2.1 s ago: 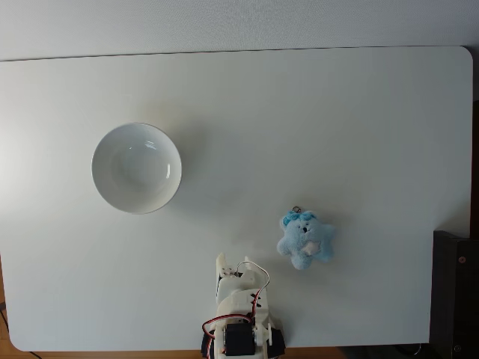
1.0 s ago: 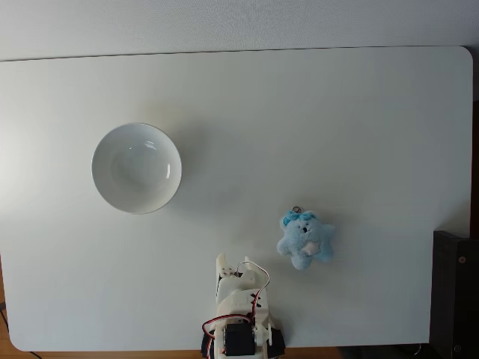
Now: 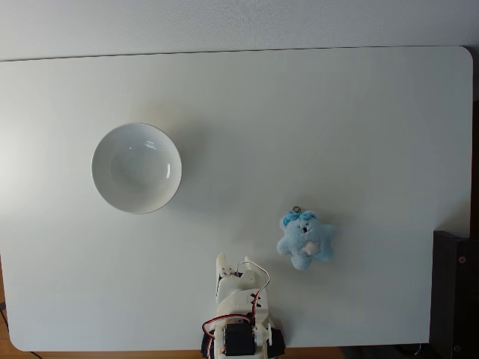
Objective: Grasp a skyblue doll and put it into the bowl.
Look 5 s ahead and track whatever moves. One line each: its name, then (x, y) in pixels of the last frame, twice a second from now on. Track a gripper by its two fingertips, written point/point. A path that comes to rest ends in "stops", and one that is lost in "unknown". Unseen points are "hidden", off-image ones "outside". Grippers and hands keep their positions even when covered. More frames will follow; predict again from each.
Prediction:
gripper: (238, 229)/(240, 242) (238, 229)/(240, 242) (237, 224)/(239, 235) (236, 219)/(238, 228) (236, 232)/(238, 242) (241, 249)/(243, 267) (302, 267)/(267, 278) (344, 274)/(296, 265) (353, 249)/(305, 247) (359, 235)/(311, 239) (356, 232)/(310, 238)

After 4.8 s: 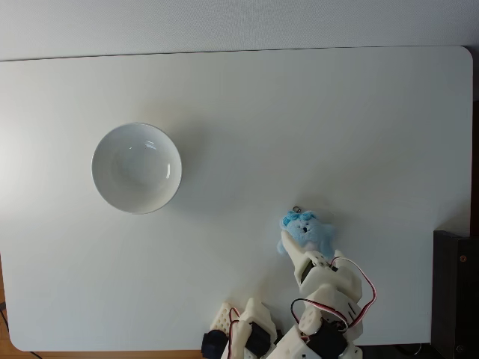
sky-blue plush doll: (306, 239) (306, 239) (306, 240) (305, 240) (305, 240) (302, 242) (307, 243) (312, 244) (324, 244) (337, 244) (336, 239)
gripper: (360, 233)/(312, 238) (353, 230)/(307, 239) (351, 227)/(306, 236) (355, 227)/(311, 235) (351, 226)/(308, 235) (348, 226)/(306, 235) (348, 223)/(326, 228) (350, 222)/(340, 224) (359, 222)/(349, 223) (381, 223)/(370, 224) (380, 222)/(368, 220)

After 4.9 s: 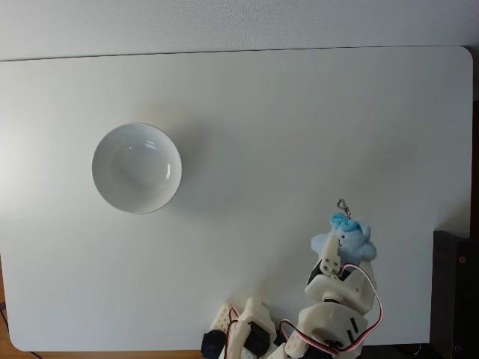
sky-blue plush doll: (345, 242) (302, 225) (256, 204) (194, 167) (125, 141) (105, 150) (110, 150) (113, 151) (108, 155) (147, 164) (145, 167)
gripper: (387, 225)/(375, 224) (339, 198)/(328, 197) (254, 178)/(246, 179) (167, 125)/(165, 130) (79, 108)/(85, 116) (69, 119)/(76, 127) (82, 119)/(89, 127) (83, 119)/(90, 128) (88, 116)/(106, 137) (87, 119)/(112, 148) (88, 118)/(113, 147)

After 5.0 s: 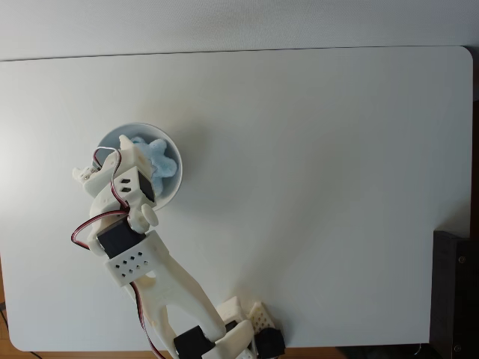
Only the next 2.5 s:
gripper: (88, 118)/(113, 147) (97, 111)/(116, 137) (79, 95)/(87, 104) (113, 86)/(113, 86) (172, 142)/(172, 142) (217, 201)/(217, 201)

